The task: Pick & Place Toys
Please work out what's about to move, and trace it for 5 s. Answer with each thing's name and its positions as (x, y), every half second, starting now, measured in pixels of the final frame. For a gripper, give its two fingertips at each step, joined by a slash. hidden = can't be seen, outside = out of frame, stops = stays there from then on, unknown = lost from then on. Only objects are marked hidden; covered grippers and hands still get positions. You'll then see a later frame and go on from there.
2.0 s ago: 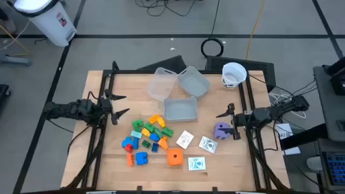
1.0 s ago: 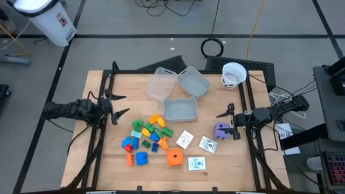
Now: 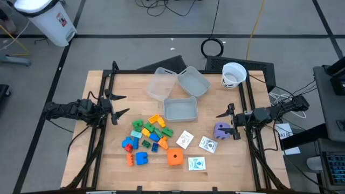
purple foam die: (222, 130) (222, 130) (222, 130) (222, 130) (222, 130) (222, 130) (222, 130) (222, 130) (219, 123) (217, 119) (217, 119)
robot's right gripper: (218, 129)/(216, 118) (218, 129)/(216, 118) (217, 129)/(216, 118) (224, 140)/(219, 129) (245, 139)/(234, 130) (231, 134)/(224, 123) (213, 140)/(207, 125) (224, 136)/(222, 124) (223, 129)/(219, 118) (218, 127)/(218, 116) (217, 126)/(218, 118)

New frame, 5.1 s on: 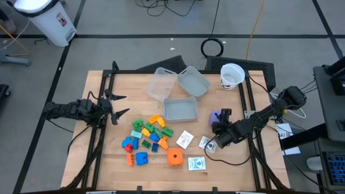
purple foam die: (217, 119) (210, 118) (199, 99) (192, 83) (190, 78) (191, 82) stops
robot's left gripper: (127, 97)/(130, 109) (127, 97)/(130, 109) (127, 97)/(130, 109) (127, 97)/(130, 109) (127, 97)/(130, 109) (127, 97)/(130, 109) (127, 97)/(130, 109) (127, 97)/(130, 109) (127, 97)/(130, 109) (124, 92)/(128, 104) (123, 91)/(122, 101)
robot's right gripper: (217, 125)/(218, 118) (211, 122)/(213, 116) (196, 106)/(198, 101) (191, 81)/(193, 76) (188, 81)/(190, 76) (186, 82)/(189, 76) (182, 91)/(187, 81) (199, 138)/(196, 127) (205, 156)/(199, 146) (213, 148)/(207, 138) (213, 148)/(207, 138)

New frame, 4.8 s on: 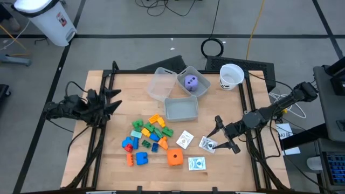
orange foam die: (175, 157) (175, 157) (175, 156) (175, 156) (178, 156) (180, 153) (181, 145) (183, 136) (189, 131) (194, 125) (194, 125)
robot's left gripper: (122, 90)/(122, 100) (148, 118)/(145, 131) (178, 147)/(175, 159) (174, 150)/(167, 160) (178, 151)/(171, 157) (177, 152)/(174, 155) (176, 145)/(174, 148) (178, 131)/(178, 136) (184, 124)/(184, 129) (186, 121)/(186, 125) (186, 121)/(186, 125)
robot's right gripper: (213, 148)/(207, 138) (213, 148)/(207, 137) (213, 148)/(207, 138) (213, 148)/(207, 138) (213, 148)/(207, 138) (213, 148)/(207, 138) (213, 148)/(207, 138) (202, 132)/(201, 122) (199, 134)/(200, 117) (199, 132)/(199, 118) (200, 126)/(200, 122)

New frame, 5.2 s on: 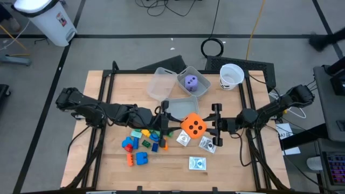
orange foam die: (194, 126) (190, 117) (188, 111) (193, 113) (194, 112) (194, 110) (189, 107) (160, 131) (144, 141) (128, 151) (128, 154)
small red block: (128, 148) (128, 148) (128, 148) (128, 148) (128, 148) (128, 148) (128, 148) (128, 148) (124, 149) (120, 150) hidden
robot's left gripper: (184, 121)/(184, 125) (171, 112)/(172, 116) (179, 111)/(179, 114) (194, 115)/(195, 118) (194, 116)/(195, 119) (195, 116)/(195, 119) (196, 120)/(196, 124) (195, 123)/(195, 127) (172, 130)/(170, 138) (136, 146)/(137, 158) (118, 154)/(121, 164)
robot's right gripper: (199, 126)/(199, 121) (198, 119)/(199, 118) (197, 112)/(197, 111) (195, 119)/(195, 118) (195, 121)/(195, 118) (194, 126)/(197, 113) (193, 121)/(197, 110) stops

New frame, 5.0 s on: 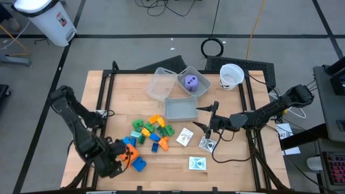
orange foam die: (128, 154) (135, 152) (138, 154) (140, 156) (140, 156) (142, 157) (147, 155) (151, 153) (155, 151) (161, 146) (167, 142)
large blue block: (139, 164) (144, 164) (148, 167) (151, 169) (152, 169) (153, 170) (155, 171) stops
narrow orange block: (127, 164) hidden hidden (133, 167) stops
long dark blue block: (133, 142) (138, 140) hidden hidden (145, 140) (145, 140) (145, 140) (145, 140) (145, 140) hidden hidden
small dark green block: (141, 140) (143, 140) (148, 140) (152, 141) (153, 141) (153, 141) (153, 140) (153, 140) (153, 140) hidden hidden
robot's left gripper: (118, 154)/(121, 164) (132, 152)/(134, 160) (141, 142)/(146, 152) (133, 148)/(140, 159) (133, 149)/(139, 157) (135, 153)/(142, 160) (140, 152)/(147, 158) (144, 148)/(148, 152) (150, 145)/(152, 148) (160, 141)/(160, 144) (163, 137)/(164, 139)
robot's right gripper: (193, 122)/(196, 109) (192, 124)/(195, 111) (192, 124)/(195, 112) (192, 124)/(195, 112) (192, 125)/(195, 112) (192, 125)/(195, 112) (192, 125)/(195, 112) (192, 125)/(195, 112) (192, 125)/(195, 112) (193, 130)/(194, 116) (190, 142)/(189, 126)

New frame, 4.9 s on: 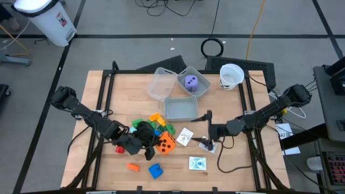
orange foam die: (165, 143) (173, 138) (171, 135) (169, 133) (171, 126) (178, 102) (191, 82) (197, 82) (199, 84) (201, 86) (203, 81)
robot's left gripper: (162, 138)/(163, 140) (169, 132)/(170, 134) (171, 130)/(172, 132) (170, 127)/(171, 130) (163, 120)/(164, 122) (162, 115)/(163, 118) (163, 116)/(164, 119) (164, 116)/(165, 118) (164, 114)/(165, 116) stops
robot's right gripper: (191, 139)/(191, 123) (184, 144)/(183, 128) (174, 139)/(174, 127) (173, 136)/(173, 129) (174, 131)/(175, 125) (184, 106)/(186, 100) (195, 85)/(198, 80) (203, 88)/(205, 83) (206, 91)/(207, 86) (206, 91)/(208, 86) (207, 88)/(209, 83)

